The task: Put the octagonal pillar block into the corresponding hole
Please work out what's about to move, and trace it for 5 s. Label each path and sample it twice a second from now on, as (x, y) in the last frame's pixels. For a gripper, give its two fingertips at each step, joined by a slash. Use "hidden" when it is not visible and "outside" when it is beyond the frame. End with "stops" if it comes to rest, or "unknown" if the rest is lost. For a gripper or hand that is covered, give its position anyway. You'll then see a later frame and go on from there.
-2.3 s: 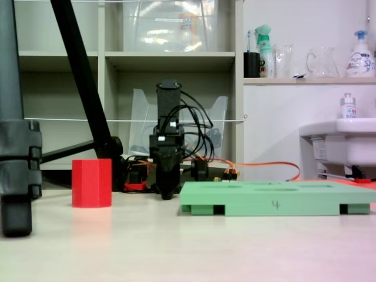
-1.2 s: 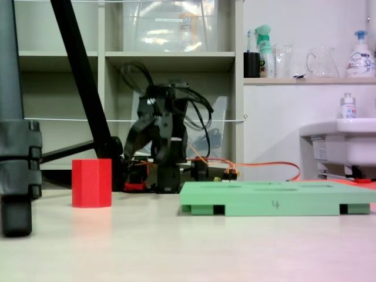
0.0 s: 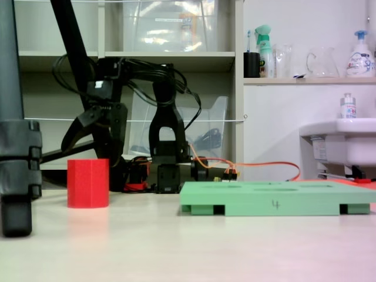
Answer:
red octagonal pillar block: (88, 183) (88, 183) (88, 183) (90, 183) (93, 182) (97, 181) (109, 174) (163, 151) (215, 148) (217, 159) (220, 161)
black robot gripper: (63, 152)/(115, 166) (66, 157)/(119, 170) (66, 161)/(118, 173) (66, 169)/(117, 178) (66, 178)/(118, 183) (71, 173)/(122, 179) (85, 164)/(133, 172) (141, 141)/(187, 148) (191, 139)/(239, 143) (194, 150)/(242, 155) (198, 152)/(245, 155)

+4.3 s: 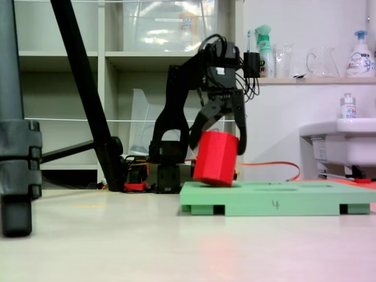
red octagonal pillar block: (216, 159) (219, 161) (221, 163) (223, 165) (223, 166) (222, 165) (223, 166) (223, 167) (226, 171) (224, 173) (220, 181)
black robot gripper: (193, 149)/(241, 155) (197, 151)/(244, 155) (200, 153)/(247, 156) (203, 156)/(249, 159) (202, 156)/(249, 160) (201, 155)/(248, 160) (202, 155)/(249, 161) (203, 156)/(250, 162) (205, 159)/(251, 166) (203, 160)/(250, 167) (193, 159)/(238, 165)

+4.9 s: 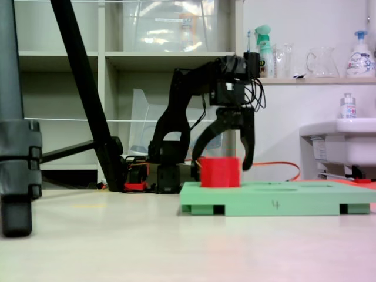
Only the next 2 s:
black robot gripper: (196, 164)/(245, 170) (181, 139)/(209, 143) (167, 113)/(174, 115) (163, 180)/(165, 181) (161, 198)/(164, 199)

